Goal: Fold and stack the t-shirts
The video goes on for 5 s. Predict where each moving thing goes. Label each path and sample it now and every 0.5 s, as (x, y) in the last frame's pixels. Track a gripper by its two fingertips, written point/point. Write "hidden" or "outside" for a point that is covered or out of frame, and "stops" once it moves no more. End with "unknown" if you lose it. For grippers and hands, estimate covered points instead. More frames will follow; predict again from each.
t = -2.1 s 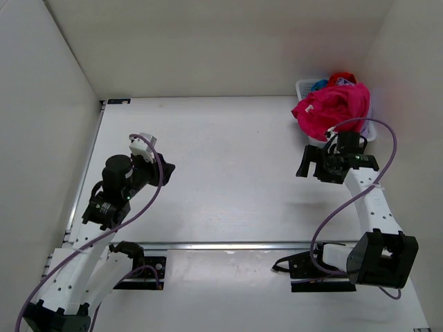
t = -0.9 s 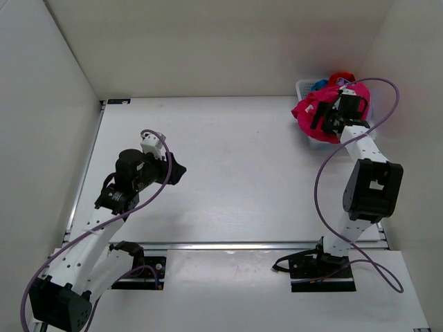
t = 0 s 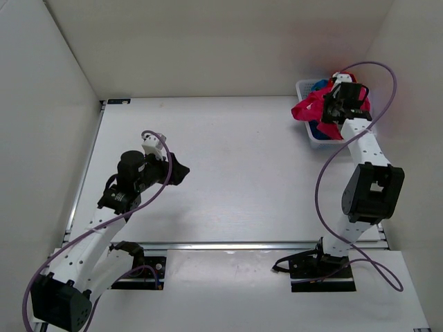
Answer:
magenta t-shirt: (331, 109) (302, 85) (265, 121) (235, 120) (244, 167) (240, 154) (230, 143) (226, 128) (193, 149) (152, 173) (184, 162)
robot's left gripper: (175, 165)/(189, 169) (173, 164)/(187, 167) (143, 152)/(163, 157) (152, 148)/(173, 153) (195, 163)/(212, 179) (215, 177)/(228, 193) (210, 168)/(224, 175) (164, 132)/(165, 132) (155, 144)/(157, 145) (148, 142)/(150, 143) (156, 123)/(158, 124)
robot's right gripper: (323, 115)/(323, 115) (306, 52)/(306, 52) (292, 59)/(292, 59) (251, 108)/(251, 108) (242, 110)/(242, 110) (238, 103)/(238, 103) (227, 99)/(227, 99) (290, 100)/(290, 100) (291, 127)/(291, 127) (282, 141)/(284, 140) (207, 204)/(217, 183)

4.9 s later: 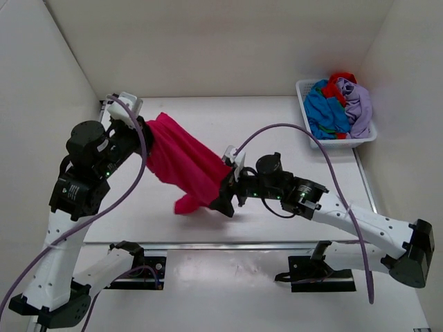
magenta t-shirt: (187, 163) (171, 154) (185, 138) (203, 121) (220, 106) (222, 148) (221, 167) (221, 167) (217, 166) (213, 164) (211, 163)
robot's left gripper: (155, 125)/(157, 126) (153, 110)/(155, 111) (138, 97)/(141, 97) (155, 98)/(157, 98) (174, 70)/(176, 70) (139, 140)/(163, 139) (183, 184)/(192, 186) (189, 223)/(208, 224) (176, 195)/(176, 195) (149, 180)/(171, 178) (152, 199)/(167, 197)
robot's right gripper: (209, 204)/(219, 184) (208, 181)/(208, 181) (246, 115)/(246, 115) (288, 80)/(288, 80) (302, 57)/(302, 57) (228, 188)/(229, 187) (232, 171)/(242, 165) (247, 170)/(257, 166) (263, 170)/(273, 167) (267, 177)/(281, 176) (275, 179)/(289, 181)

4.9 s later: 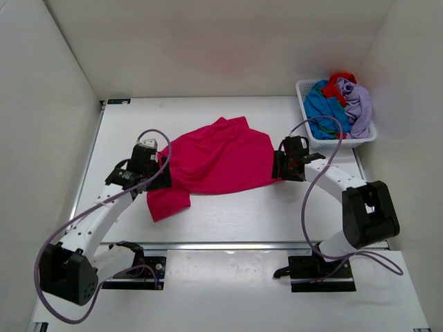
magenta t-shirt: (211, 163) (212, 163) (213, 164) (213, 164) (207, 152) (204, 135) (215, 136) (212, 139) (209, 140) (206, 141) (197, 166)
robot's left gripper: (148, 185)/(170, 181) (153, 208)/(167, 206) (153, 217)/(171, 215) (165, 221)/(178, 220) (170, 180)/(170, 180) (136, 87)/(136, 87) (93, 71)/(93, 71) (144, 73)/(144, 73) (112, 37)/(112, 37) (116, 122)/(116, 122) (109, 100)/(109, 100)
robot's right gripper: (275, 176)/(288, 178) (278, 177)/(280, 178) (284, 173)/(284, 173) (286, 169)/(286, 169) (287, 166)/(287, 166) (301, 89)/(301, 89) (325, 86)/(325, 86) (283, 85)/(283, 85) (304, 69)/(304, 69) (307, 128)/(307, 128) (305, 114)/(305, 114)

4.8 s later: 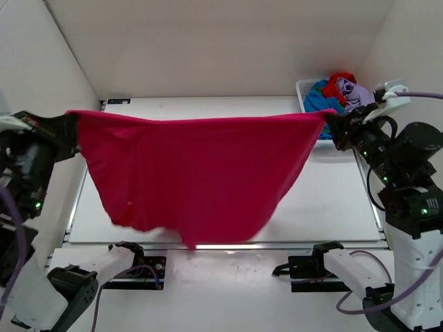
magenta t-shirt: (197, 169) (197, 162) (197, 155) (197, 151) (197, 151) (197, 151) (200, 150) (205, 149) (209, 154) (209, 131) (212, 103)
robot's left gripper: (73, 113)/(73, 113) (149, 91)/(149, 91) (136, 97)/(156, 90) (125, 142)/(149, 136) (139, 212)/(160, 207) (152, 217)/(170, 213) (162, 215)/(162, 215) (159, 210)/(159, 210) (126, 146)/(126, 146) (144, 83)/(144, 83) (120, 70)/(120, 70)
robot's right gripper: (323, 113)/(323, 113) (279, 125)/(279, 125) (263, 96)/(284, 93) (267, 146)/(288, 143) (268, 171)/(287, 170) (266, 171)/(284, 172) (268, 169)/(279, 169) (271, 179)/(271, 179) (286, 157)/(286, 157) (272, 95)/(272, 95) (294, 88)/(294, 88)

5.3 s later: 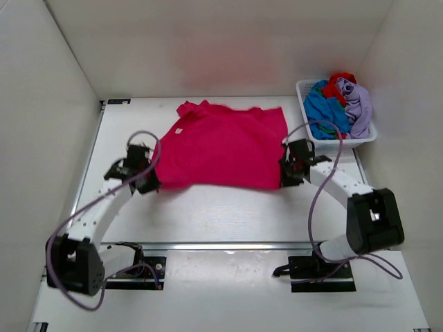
magenta t-shirt: (222, 147) (221, 160) (219, 135) (211, 81) (215, 164) (215, 161) (217, 88) (223, 140) (226, 186) (227, 150) (207, 93)
robot's left gripper: (157, 185)/(157, 185) (146, 190)/(146, 190) (144, 97)/(144, 97) (121, 77)/(121, 77) (148, 202)/(148, 202) (149, 181)/(149, 181) (114, 54)/(114, 54) (142, 175)/(142, 175) (137, 190)/(137, 190) (138, 117)/(138, 117) (98, 87)/(98, 87)
robot's right gripper: (280, 184)/(280, 184) (290, 184)/(290, 184) (280, 99)/(280, 99) (294, 91)/(294, 91) (284, 192)/(284, 192) (284, 162)/(284, 162) (297, 62)/(297, 62) (289, 172)/(289, 172) (300, 179)/(300, 179) (289, 109)/(289, 109) (297, 95)/(297, 95)

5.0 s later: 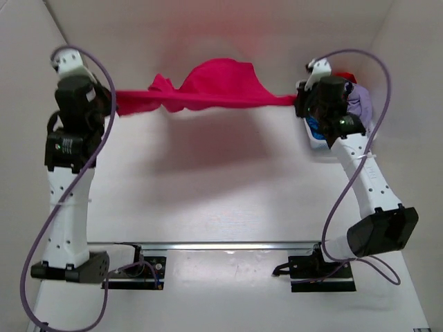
magenta t-shirt: (206, 90) (211, 157) (215, 167) (217, 148) (214, 103) (202, 150) (209, 180) (204, 145) (211, 97) (198, 114) (212, 174)
robot's left gripper: (101, 96)/(101, 96) (153, 207)/(153, 207) (155, 220)/(155, 220) (147, 149)/(147, 149) (115, 70)/(115, 70) (124, 132)/(124, 132) (105, 107)/(105, 107) (131, 67)/(131, 67) (127, 42)/(127, 42) (141, 147)/(141, 147) (154, 214)/(154, 214)
robot's right gripper: (295, 102)/(295, 102) (287, 185)/(287, 185) (289, 205)/(289, 205) (288, 131)/(288, 131) (287, 79)/(287, 79) (279, 154)/(279, 154) (294, 123)/(294, 123) (283, 100)/(283, 100) (291, 53)/(291, 53) (278, 158)/(278, 158) (280, 200)/(280, 200)

